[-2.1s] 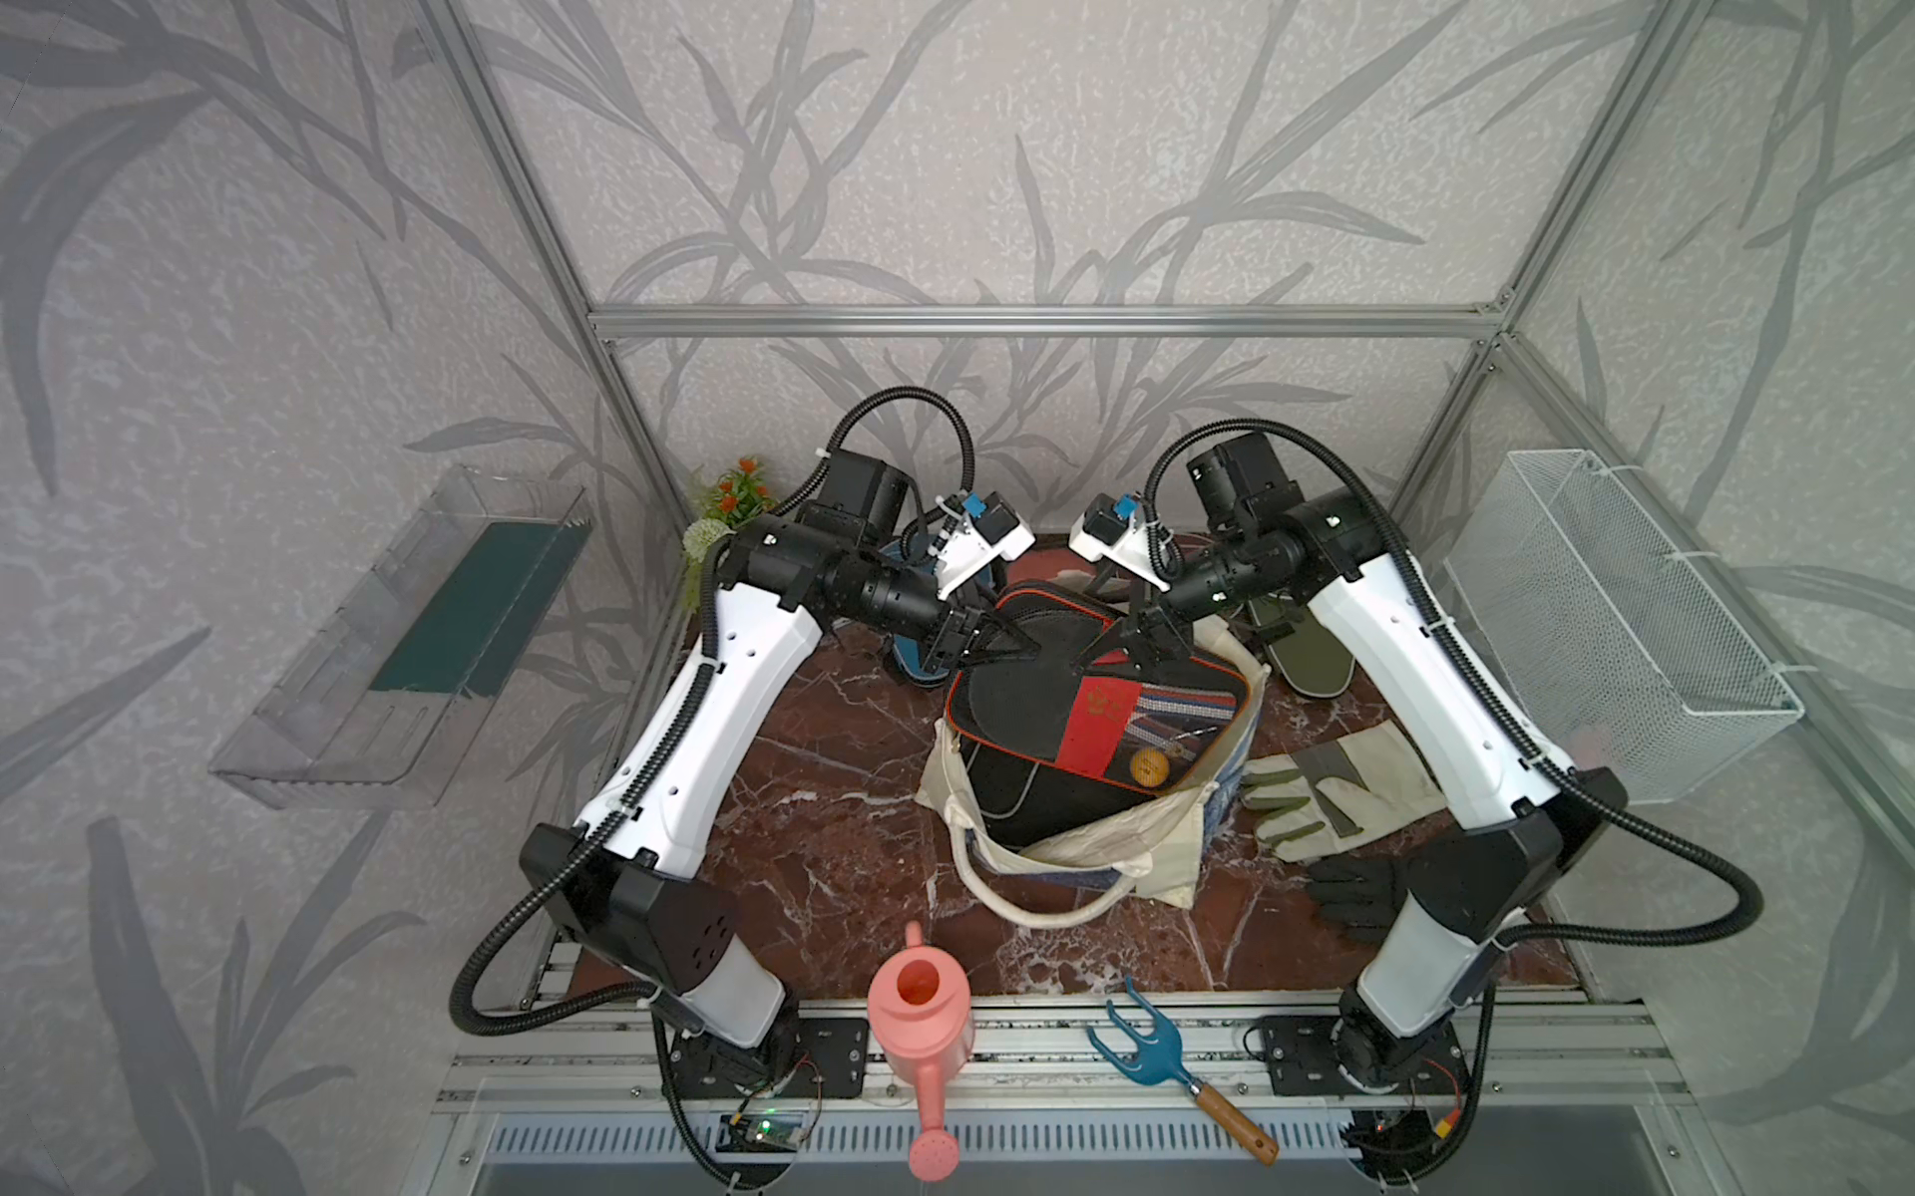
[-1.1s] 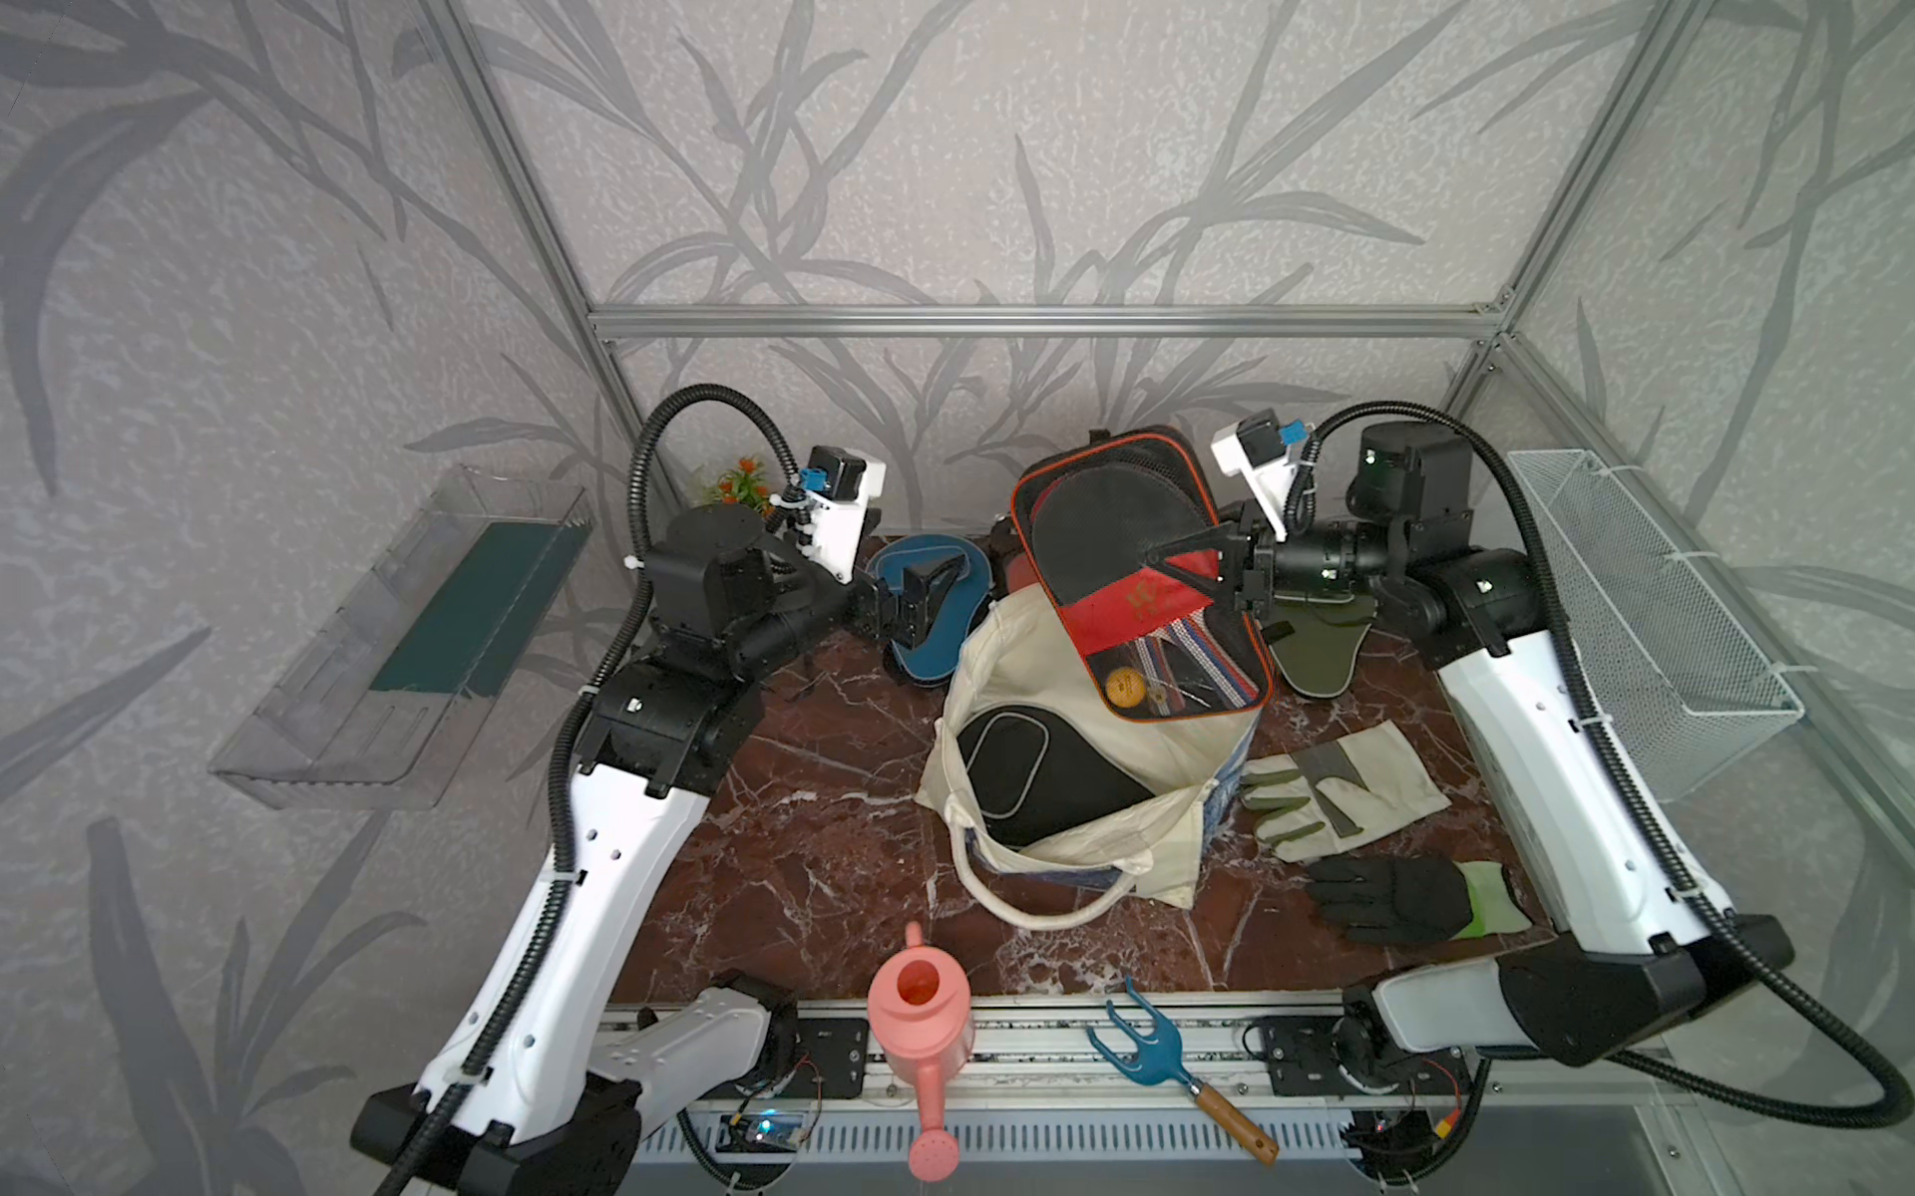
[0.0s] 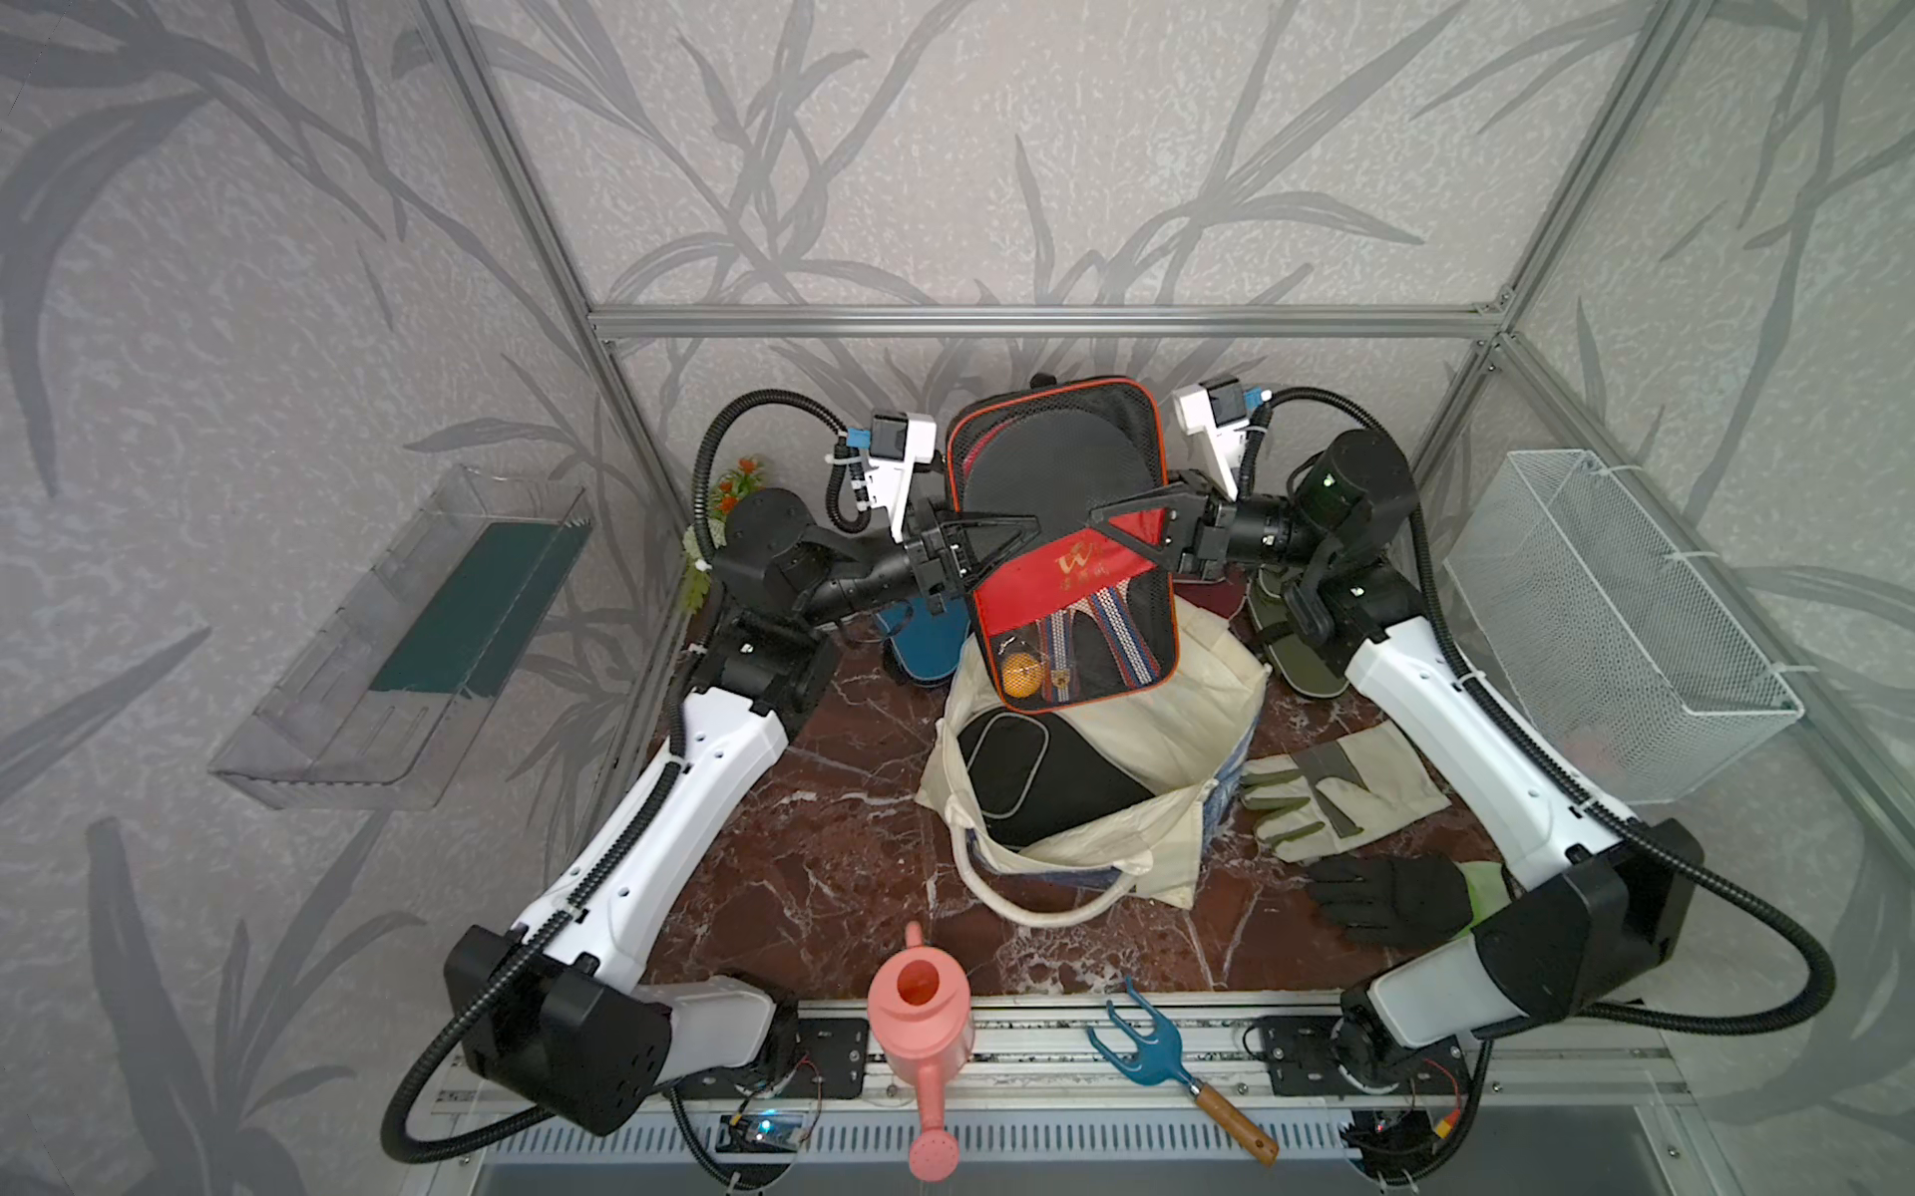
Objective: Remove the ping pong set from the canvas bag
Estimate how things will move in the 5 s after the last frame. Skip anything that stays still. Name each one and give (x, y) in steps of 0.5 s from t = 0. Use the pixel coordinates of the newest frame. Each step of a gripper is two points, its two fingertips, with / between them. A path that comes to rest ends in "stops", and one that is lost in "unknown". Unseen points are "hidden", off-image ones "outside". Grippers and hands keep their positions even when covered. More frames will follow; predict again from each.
red and black ping pong set case: (1062, 541) (907, 496) (862, 579) (817, 662) stops
robot's left gripper: (1024, 510)/(1030, 518) (873, 463)/(891, 467) (745, 626)/(762, 617) (765, 652)/(777, 640) (783, 653)/(792, 641) (771, 667)/(796, 642) (753, 678)/(799, 645) (755, 607)/(827, 590) (955, 597)/(1024, 618) (1008, 627)/(1011, 628) (1016, 638)/(1018, 639)
robot's right gripper: (1088, 514)/(1084, 505) (1102, 550)/(1133, 505) (1113, 607)/(1153, 561) (1109, 619)/(1149, 576) (1103, 622)/(1143, 580) (1101, 622)/(1140, 581) (1101, 623)/(1140, 582) (1114, 652)/(1158, 606) (1105, 700)/(1152, 645) (1076, 748)/(1119, 681) (1073, 799)/(1120, 739)

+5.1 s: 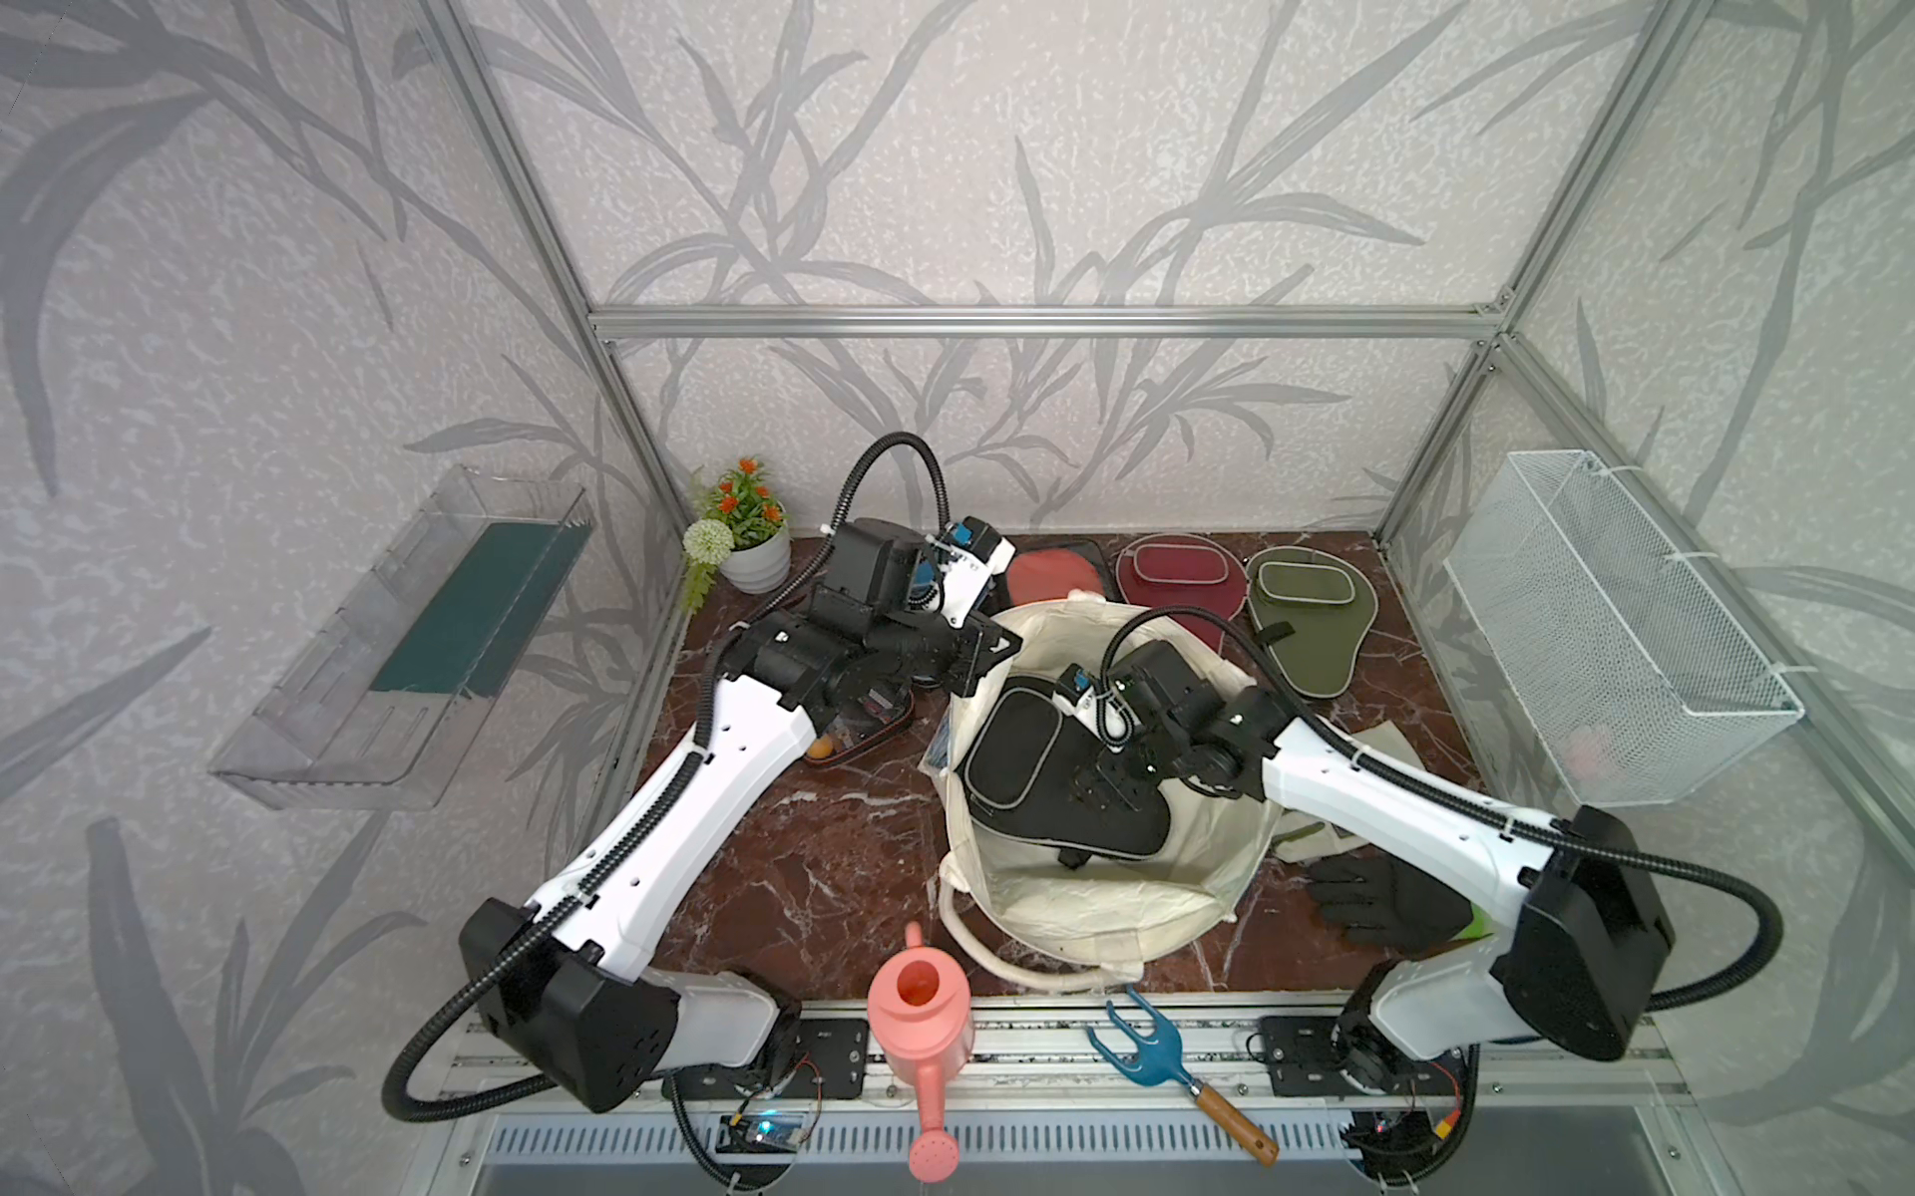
black paddle case with white piping: (1059, 771) (1056, 770) (1058, 766) (1075, 752) (1094, 733) (1105, 675) (1092, 626) (1083, 627) (1078, 642) (1108, 610) (1110, 580)
cream canvas tote bag: (1104, 789) (1097, 766) (1095, 750) (1104, 747) (1109, 739) (1108, 725) stops
robot's left gripper: (1018, 641)/(1020, 642) (1034, 652)/(1036, 654) (1039, 664)/(1041, 665) (1024, 637)/(1027, 638) (1015, 640)/(1031, 642) (946, 578)/(1018, 600) (984, 568)/(1038, 594) (1048, 587)/(1055, 590) (1039, 622)/(1048, 630) (1059, 592)/(1064, 602) (974, 558)/(1026, 604)
robot's right gripper: (1073, 790)/(1123, 733) (1068, 784)/(1120, 747) (1079, 771)/(1086, 766) (1119, 759)/(1123, 756) (1148, 740)/(1152, 735) (1153, 694)/(1157, 689) (1149, 639)/(1152, 634) (1150, 627)/(1153, 623) (1176, 626)/(1194, 580) (1130, 658)/(1133, 627) (1134, 621)/(1136, 613)

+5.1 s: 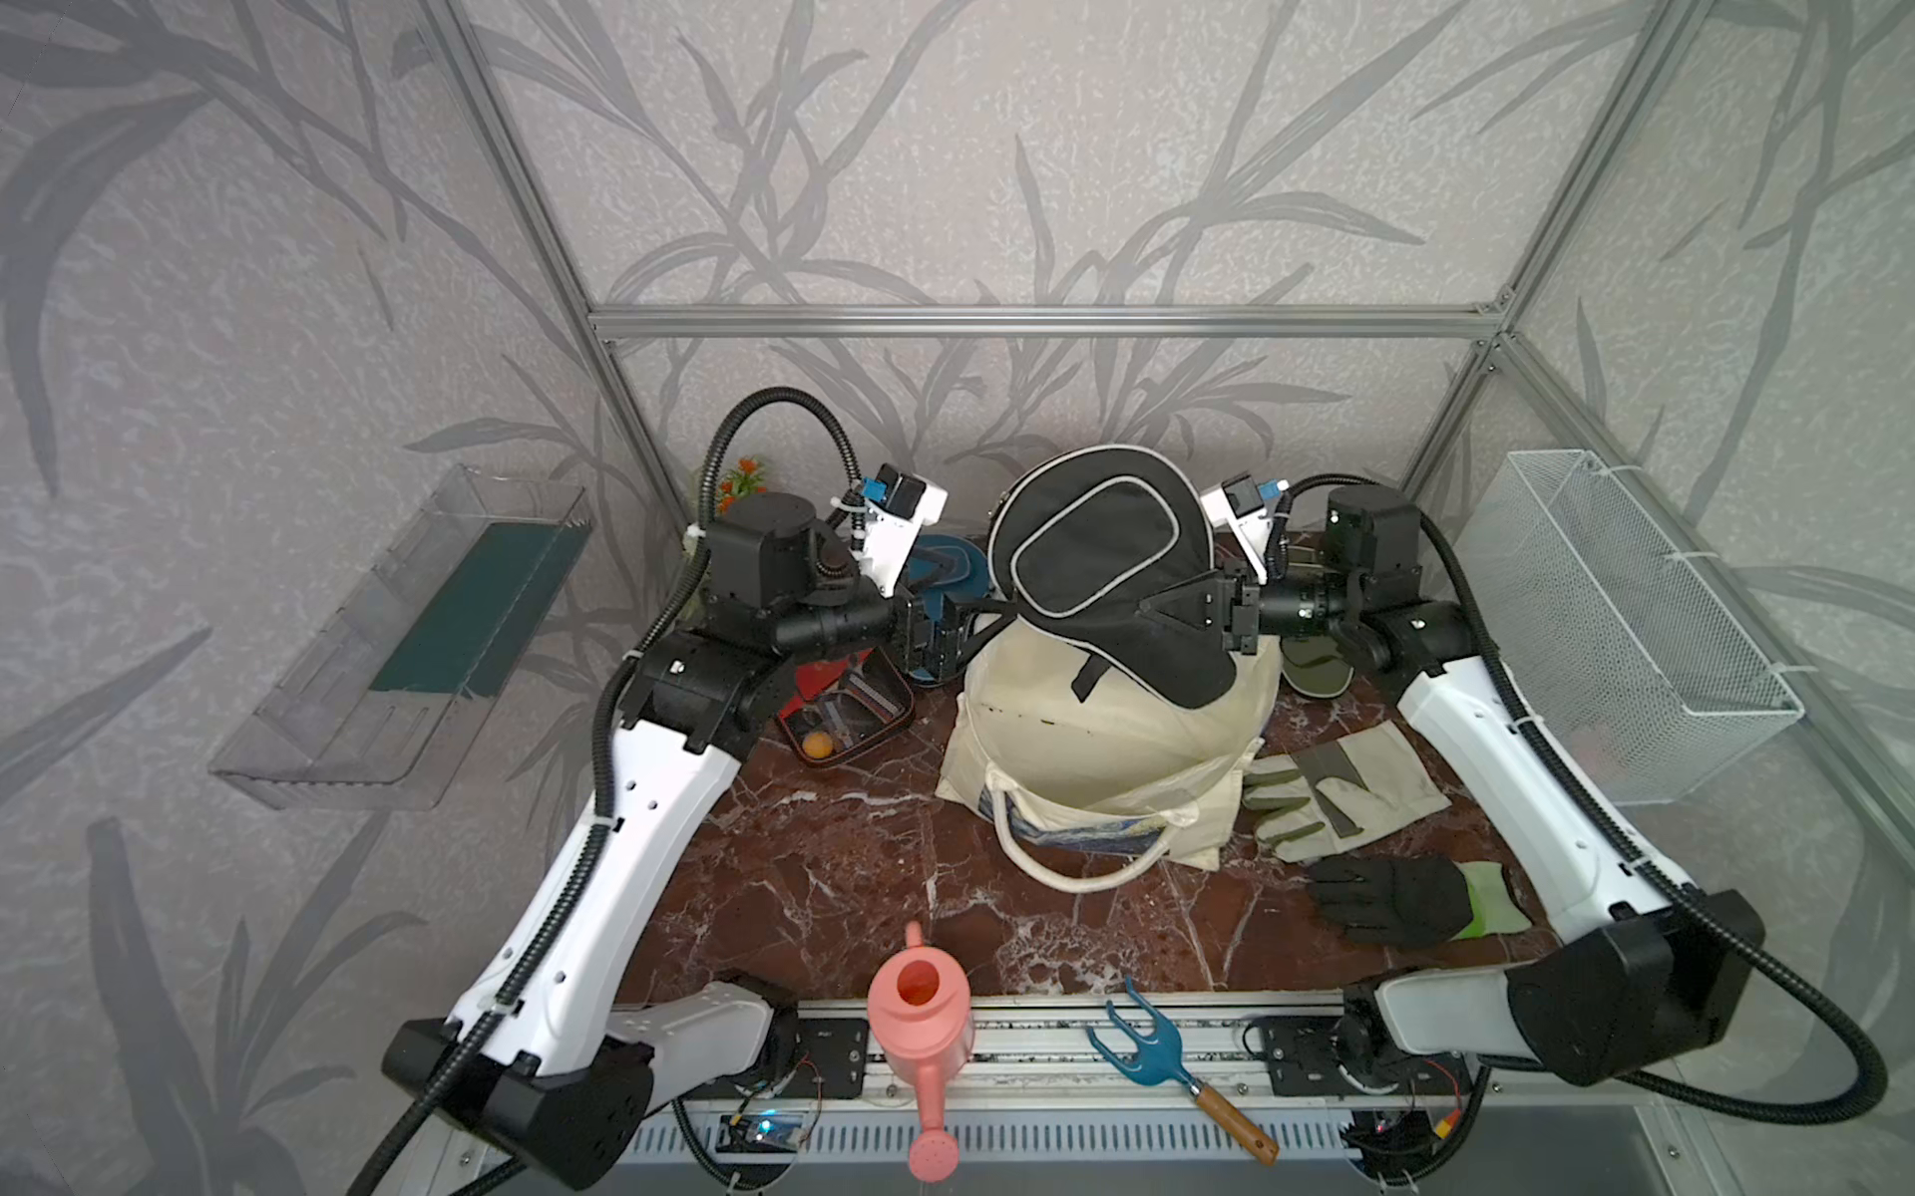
black paddle case with white piping: (1110, 574) (1065, 577) (1028, 565) (791, 605) (776, 614) (782, 579) (788, 640) (768, 744) (806, 829) (829, 853) (829, 847)
cream canvas tote bag: (1107, 721) (1107, 721) (1107, 721) (1028, 725) (1044, 727) (1070, 724) (1105, 714) (1122, 711) stops
robot's left gripper: (958, 564)/(1015, 609) (992, 559)/(1038, 590) (1008, 566)/(1018, 575) (691, 607)/(712, 597) (743, 634)/(760, 624) (752, 604)/(768, 595) (748, 649)/(764, 638) (721, 757)/(739, 741) (755, 852)/(767, 832) (757, 895)/(776, 847) (721, 906)/(761, 839)
robot's right gripper: (1138, 605)/(1140, 598) (1095, 612)/(1095, 604) (1092, 614)/(1095, 591) (1127, 639)/(1157, 600) (1116, 660)/(1155, 625) (1162, 676)/(1166, 674) (1224, 661)/(1229, 659) stops

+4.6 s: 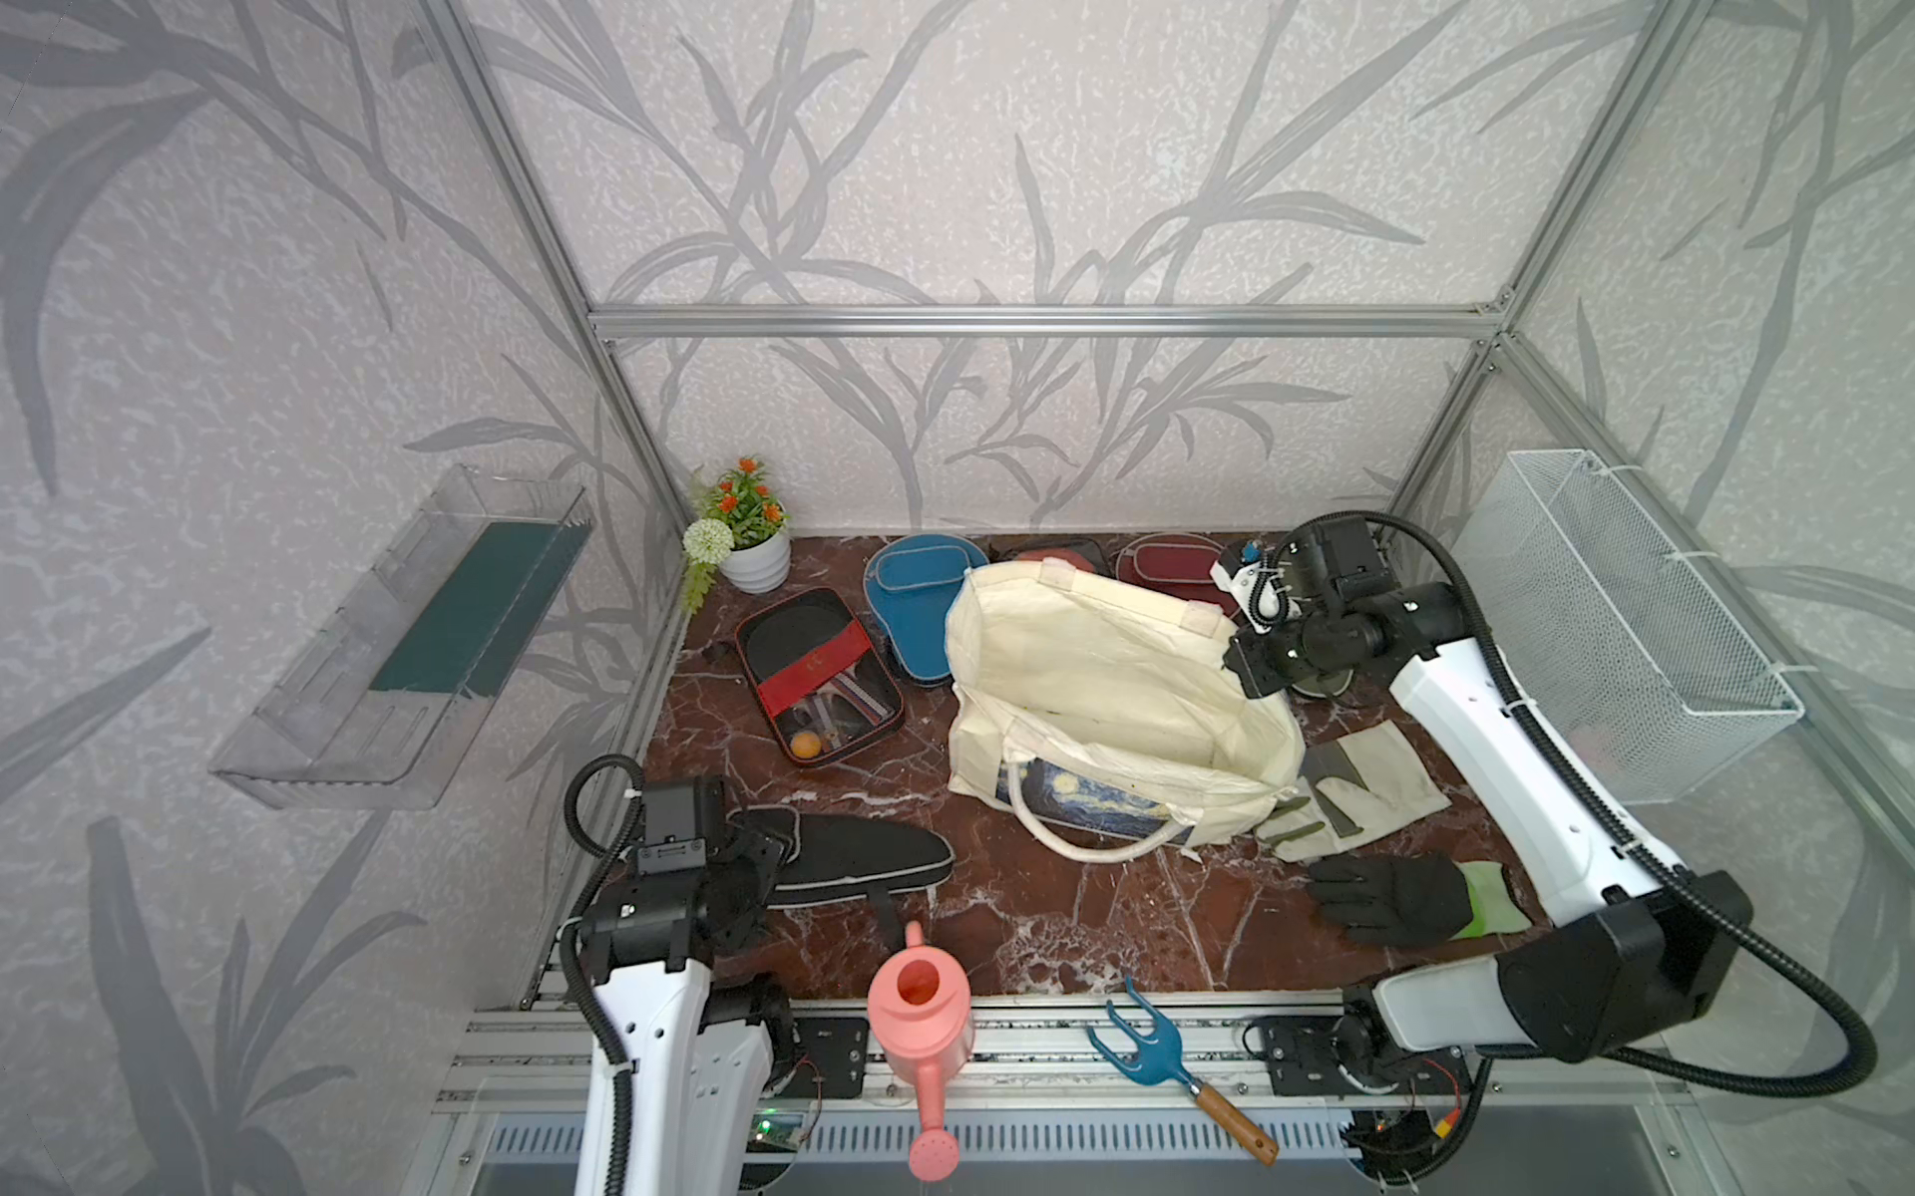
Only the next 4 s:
robot's left gripper: (752, 903)/(777, 845) (719, 907)/(761, 839) (658, 726)/(746, 676) (743, 622)/(828, 612) (745, 675)/(823, 668) (732, 724)/(808, 708) stops
robot's right gripper: (1225, 663)/(1230, 660) (1224, 664)/(1229, 662) (1188, 664)/(1255, 637) (1294, 574)/(1378, 568) (1257, 660)/(1331, 660) (1230, 667)/(1304, 659) (1231, 712)/(1304, 706) (1236, 698)/(1310, 694) (1234, 721)/(1308, 714)

